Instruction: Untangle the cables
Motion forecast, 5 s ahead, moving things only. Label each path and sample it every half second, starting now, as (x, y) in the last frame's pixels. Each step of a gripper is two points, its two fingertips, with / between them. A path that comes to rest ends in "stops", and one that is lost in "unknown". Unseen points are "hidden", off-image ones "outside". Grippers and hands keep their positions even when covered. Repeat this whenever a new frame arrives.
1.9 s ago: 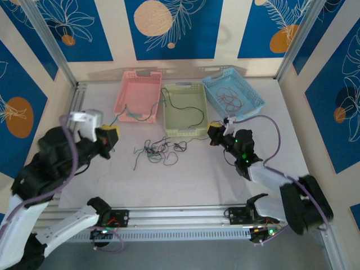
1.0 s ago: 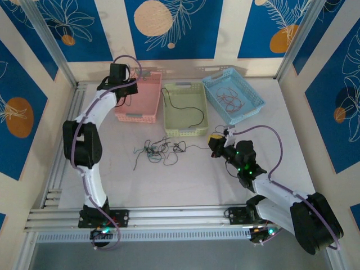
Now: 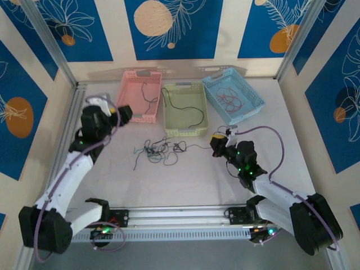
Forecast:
teal cable: (150, 152) (150, 152) (149, 150) (142, 136) (122, 126) (125, 134) (128, 142) (131, 147) (133, 147) stops
knotted black cable: (179, 147) (179, 147) (179, 147) (181, 143) (188, 139) (194, 162) (199, 186) (202, 197) stops
thin looped black cable: (164, 155) (164, 155) (164, 154) (158, 144) (136, 132) (140, 162) (143, 192) (145, 206) stops
long thin wavy dark cable: (192, 145) (193, 145) (193, 145) (193, 140) (196, 133) (191, 140) (186, 146) (184, 149) stops
black cable: (146, 152) (146, 152) (146, 149) (139, 136) (123, 123) (124, 132) (125, 142) (127, 147) (129, 146) stops
black cable: (160, 146) (160, 146) (159, 144) (153, 132) (134, 118) (134, 127) (134, 137) (138, 143) (140, 142) stops
robot's left gripper: (115, 110)/(129, 107) (127, 151)/(139, 148) (136, 147)/(137, 147) (130, 137)/(131, 137) (92, 126)/(93, 126) (84, 135)/(85, 135) (106, 138)/(107, 138) (111, 141)/(112, 141) (113, 141)/(114, 141) stops
robot's right gripper: (212, 135)/(212, 135) (213, 135)/(213, 135) (214, 136)/(215, 136) (215, 136)/(215, 136) (245, 136)/(246, 137) (257, 147)/(257, 148) (243, 137)/(252, 146) (213, 156)/(225, 160) (206, 189)/(218, 190) (199, 195)/(209, 194) (194, 194)/(207, 190)

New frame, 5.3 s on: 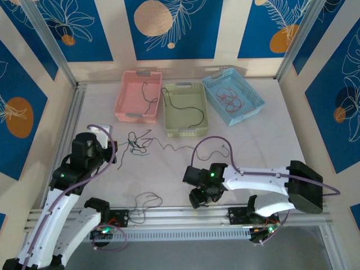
knotted black cable: (200, 199) (196, 195) (191, 150) (186, 105) (178, 112) stops
thin looped black cable: (145, 206) (145, 206) (145, 206) (145, 206) (145, 206) (145, 206) (145, 206) (145, 205) (154, 185) (172, 131) (184, 95)
robot's right gripper: (197, 203)/(209, 197) (192, 191)/(192, 191) (194, 121)/(194, 121) (183, 98)/(188, 100) (179, 126)/(187, 126) (163, 192)/(169, 185) (147, 202)/(152, 191) (147, 201)/(149, 196) (161, 183)/(161, 182) (182, 120)/(183, 120) (189, 84)/(189, 84)

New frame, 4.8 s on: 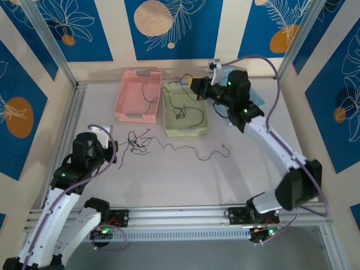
teal cable: (134, 147) (134, 147) (138, 148) (146, 151) (148, 151) (148, 151) (150, 149) (164, 140) (193, 125) (177, 144) (170, 149)
thin looped black cable: (183, 84) (185, 111) (184, 117) stops
long thin wavy dark cable: (184, 149) (184, 149) (186, 149) (189, 150) (190, 150) (190, 150) (191, 152) (193, 156) (207, 147) (201, 152) (197, 155)
black cable: (130, 146) (130, 146) (135, 147) (143, 149) (145, 150) (145, 150) (148, 146) (167, 137) (200, 125) (186, 139) (178, 143)
black cable: (141, 142) (141, 142) (146, 142) (156, 145) (157, 147) (157, 148) (159, 146) (175, 138) (197, 124) (181, 140) (172, 145)
robot's left gripper: (115, 142)/(116, 142) (115, 142)/(116, 142) (118, 143)/(119, 143) (129, 143)/(129, 144) (130, 144)/(130, 144) (130, 144)/(131, 144) (130, 144)/(131, 144) (129, 144)/(129, 144) (114, 141)/(115, 141) (128, 141)/(138, 146) (153, 150)/(160, 156)
robot's right gripper: (189, 80)/(189, 80) (183, 98)/(190, 100) (171, 129)/(177, 124) (172, 152)/(177, 140) (166, 142)/(170, 128) (160, 145)/(161, 132) (160, 140)/(160, 139) (188, 139)/(189, 138) (226, 132)/(227, 132) (203, 142)/(204, 142) (195, 148)/(195, 148)

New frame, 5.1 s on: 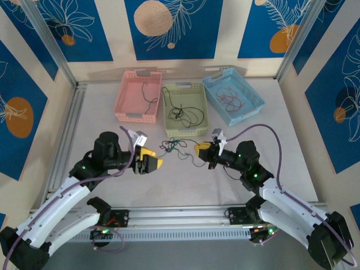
teal cable: (169, 148) (168, 147) (160, 147) (150, 147) (150, 147) (152, 148) (154, 146) (152, 137) (151, 127) (147, 128) (144, 136)
long thin wavy dark cable: (197, 156) (191, 158) (180, 160) (164, 164) (158, 168) (159, 168) (160, 166) (159, 160) (157, 153) (157, 154) (164, 152)
black cable: (177, 143) (175, 142) (168, 143) (156, 145) (154, 145) (157, 142) (160, 139) (161, 133) (161, 127) (156, 127) (152, 131)
black cable: (170, 146) (168, 144) (161, 143) (151, 144) (149, 145) (153, 145) (156, 143) (156, 134) (155, 124) (151, 125) (152, 129)
robot's left gripper: (156, 154)/(162, 160) (164, 161)/(164, 161) (163, 157)/(164, 157) (156, 150)/(157, 150) (154, 147)/(154, 147) (162, 155)/(162, 155) (157, 145)/(157, 146) (154, 134)/(155, 135) (153, 131)/(153, 131) (148, 132)/(148, 133) (142, 138)/(142, 138)
robot's right gripper: (195, 147)/(195, 147) (194, 146)/(195, 146) (180, 153)/(180, 152) (168, 165)/(168, 165) (169, 160)/(169, 160) (174, 152)/(174, 152) (177, 149)/(183, 144) (179, 155)/(187, 145) (164, 161)/(170, 149) (150, 148)/(153, 142) (182, 136)/(182, 135)

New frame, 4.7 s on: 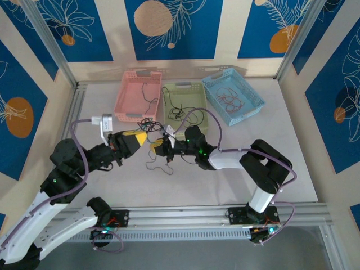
teal cable: (146, 129) (143, 140) (140, 152) (143, 147) (151, 155) (157, 155) (156, 154) (159, 152) (160, 151) (159, 151) (151, 151)
long thin wavy dark cable: (157, 154) (168, 150) (179, 146) (180, 150) (191, 144) (217, 137) (208, 148) (198, 157) (193, 160) (194, 159) (193, 155)
black cable: (154, 127) (150, 133) (147, 140) (152, 144) (163, 154) (164, 151) (163, 152) (166, 153) (167, 154) (167, 153) (159, 153)
black cable: (149, 125) (154, 131) (159, 138) (152, 139) (166, 146) (183, 142) (179, 143) (174, 146) (172, 147) (173, 145) (173, 144)
robot's left gripper: (147, 133)/(147, 134) (140, 145)/(140, 146) (135, 152)/(135, 152) (141, 148)/(142, 148) (149, 157)/(150, 158) (144, 159)/(144, 159) (147, 158)/(147, 158) (152, 156)/(153, 156) (152, 156)/(153, 157) (152, 156)/(153, 156) (149, 155)/(149, 156)
robot's right gripper: (151, 146)/(151, 146) (206, 127)/(206, 127) (207, 129)/(207, 129) (194, 134)/(194, 134) (216, 121)/(216, 120) (251, 119)/(251, 119) (232, 131)/(237, 130) (212, 145)/(219, 139) (186, 159)/(192, 150) (177, 151)/(182, 146) (184, 144)/(184, 144)

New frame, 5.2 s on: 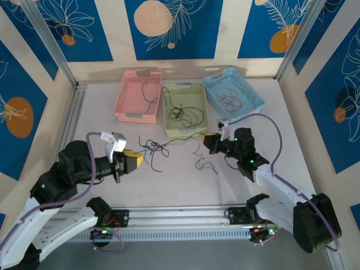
teal cable: (146, 151) (146, 151) (145, 151) (150, 143) (154, 141) (154, 141) (153, 142) (152, 147) (152, 148) (149, 147) (146, 146)
long thin wavy dark cable: (193, 152) (183, 171) (184, 169) (187, 167) (187, 167) (187, 167) (187, 167) (189, 165) (199, 156) (207, 152) (215, 148)
black cable: (154, 152) (150, 148) (150, 146) (151, 138) (156, 137) (156, 137) (157, 139) (167, 144) (171, 143) (168, 176) (166, 208)
black cable: (172, 143) (176, 145) (174, 141) (164, 143) (167, 142) (166, 140) (167, 140) (177, 138) (192, 130) (187, 123) (182, 115)
robot's left gripper: (142, 156)/(142, 157) (136, 159)/(136, 159) (138, 156)/(138, 157) (144, 149)/(144, 150) (146, 148)/(146, 149) (146, 148)/(146, 149) (146, 149)/(147, 150) (142, 150)/(142, 150) (140, 151)/(140, 152) (123, 148)/(123, 148) (138, 150)/(139, 151)
robot's right gripper: (203, 136)/(203, 136) (215, 135)/(215, 135) (213, 136)/(217, 134) (201, 141)/(206, 137) (174, 146)/(178, 141) (170, 144)/(172, 140) (170, 141)/(170, 141) (189, 140)/(189, 139) (215, 131)/(215, 131) (230, 138)/(230, 138) (224, 138)/(225, 138)

